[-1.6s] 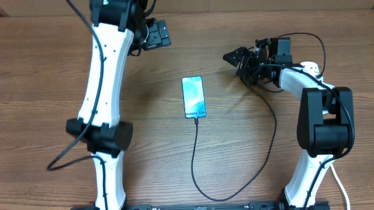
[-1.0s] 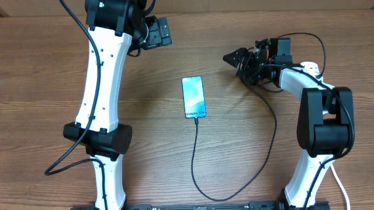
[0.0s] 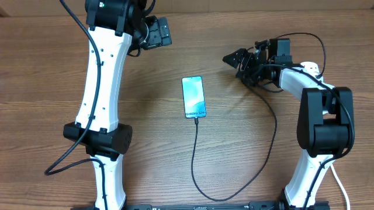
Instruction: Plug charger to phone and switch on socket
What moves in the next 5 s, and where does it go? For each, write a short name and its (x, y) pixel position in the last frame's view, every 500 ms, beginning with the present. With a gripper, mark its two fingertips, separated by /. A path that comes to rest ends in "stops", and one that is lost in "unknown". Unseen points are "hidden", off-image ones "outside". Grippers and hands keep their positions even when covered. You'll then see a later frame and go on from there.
robot's right gripper: (225, 60)/(238, 73) (238, 57)/(255, 70) (299, 45)/(322, 62) (359, 50)/(373, 75) (335, 64)/(348, 84) (331, 72)/(346, 90) (311, 70)/(329, 84) (310, 73)/(328, 87) (307, 74)/(324, 87) (307, 75)/(325, 89) (309, 74)/(328, 86)

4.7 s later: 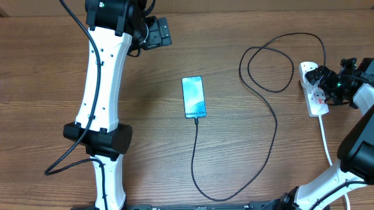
robot's right gripper: (308, 75)/(325, 89) (309, 74)/(328, 86) (305, 72)/(323, 83) (304, 73)/(321, 84) stops

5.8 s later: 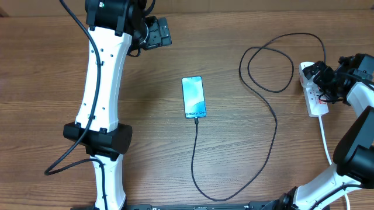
robot's left gripper: (131, 50)/(163, 41) (131, 50)/(163, 41) (131, 50)/(163, 41) (131, 50)/(163, 41) (131, 50)/(163, 41) (131, 50)/(163, 41) (131, 46)/(163, 37) (127, 43)/(160, 33) (116, 65)/(148, 55) (100, 75)/(131, 64) (87, 93)/(113, 85)
robot's right gripper: (305, 72)/(321, 89) (308, 73)/(328, 89) (324, 61)/(349, 76) stops

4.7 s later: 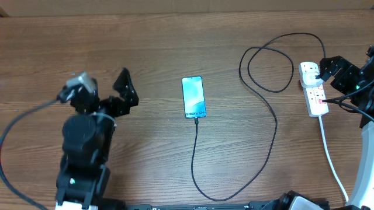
robot's left gripper: (94, 81)/(124, 71) (84, 103)/(109, 96) (85, 119)/(109, 111) (90, 128)/(112, 117) (95, 126)/(124, 121) stops
robot's right gripper: (323, 62)/(348, 77) (323, 62)/(348, 77) (323, 62)/(348, 77) (323, 62)/(348, 77) (323, 62)/(348, 77) (323, 62)/(348, 77) (323, 62)/(348, 77) (323, 62)/(348, 77) (323, 62)/(348, 77) (318, 65)/(343, 79) (277, 71)/(305, 73)

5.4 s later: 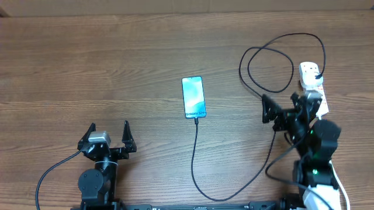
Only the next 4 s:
robot's right gripper: (265, 97)/(291, 96) (259, 116)/(286, 113) (262, 119)/(291, 117) stops

